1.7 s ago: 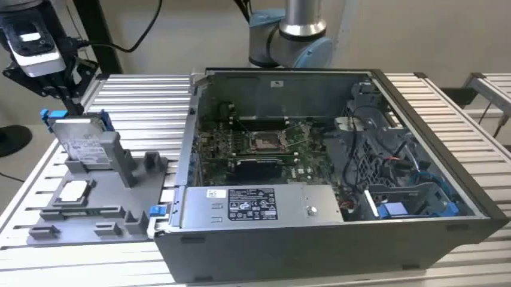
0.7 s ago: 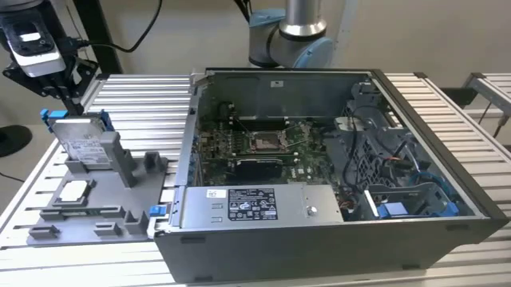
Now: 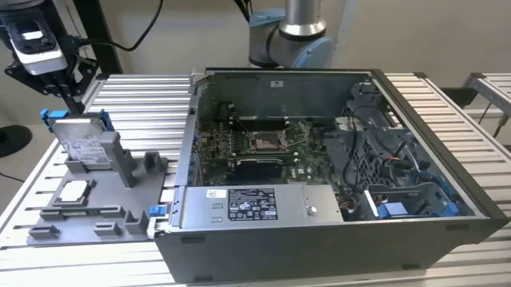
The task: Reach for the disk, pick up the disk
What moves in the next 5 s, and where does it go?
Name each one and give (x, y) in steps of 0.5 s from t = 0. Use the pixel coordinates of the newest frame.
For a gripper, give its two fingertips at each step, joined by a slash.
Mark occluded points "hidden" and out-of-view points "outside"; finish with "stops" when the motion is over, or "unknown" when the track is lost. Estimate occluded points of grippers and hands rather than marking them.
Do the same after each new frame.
gripper: (80, 111)/(80, 111) (80, 106)/(80, 106) (74, 105)/(74, 105) (65, 105)/(65, 105) (59, 105)/(59, 105) (54, 104)/(54, 104) stops

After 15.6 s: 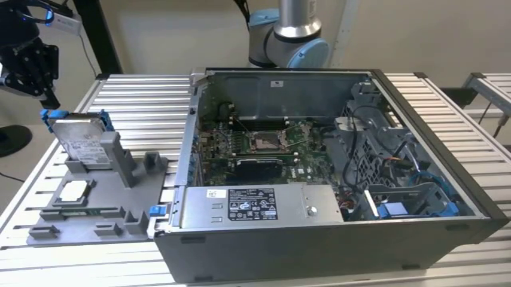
gripper: (52, 106)/(52, 106) (61, 86)/(34, 117) (61, 86)/(34, 117) (61, 86)/(34, 117) (61, 86)/(34, 117) (61, 87)/(35, 117) (62, 89)/(38, 120) (64, 93)/(41, 123) (66, 96)/(44, 127) (68, 100)/(46, 130) (70, 103)/(49, 133)

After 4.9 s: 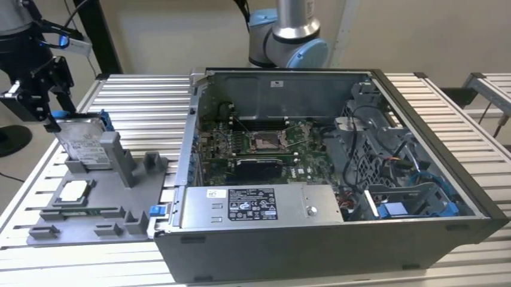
gripper: (69, 102)/(49, 133) (72, 106)/(52, 136) (73, 109)/(54, 139) (75, 112)/(57, 143) (77, 115)/(59, 146) (78, 118)/(61, 149) (79, 120)/(63, 150) (80, 121)/(63, 151) (80, 121)/(63, 151) (74, 140)/(74, 140) (75, 140)/(75, 140)

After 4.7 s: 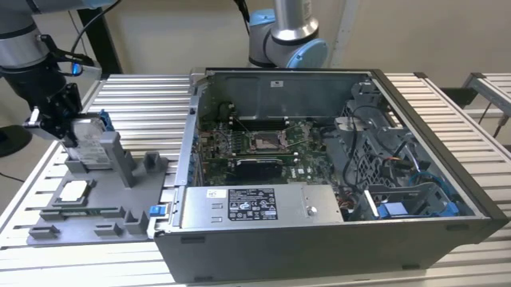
hard disk in blue caddy: (85, 140) (85, 140) (85, 140) (85, 140) (84, 139) (84, 138) (84, 137) (83, 136) (81, 133) (79, 130) (78, 127)
gripper: (74, 140)/(74, 140) (75, 140)/(75, 140) (75, 140)/(75, 140) (75, 140)/(75, 140) (75, 140)/(75, 140) (74, 139)/(74, 139) (74, 139)/(74, 139) (73, 136)/(73, 136) (71, 133)/(71, 133) (69, 130)/(69, 130) (67, 126)/(67, 126)

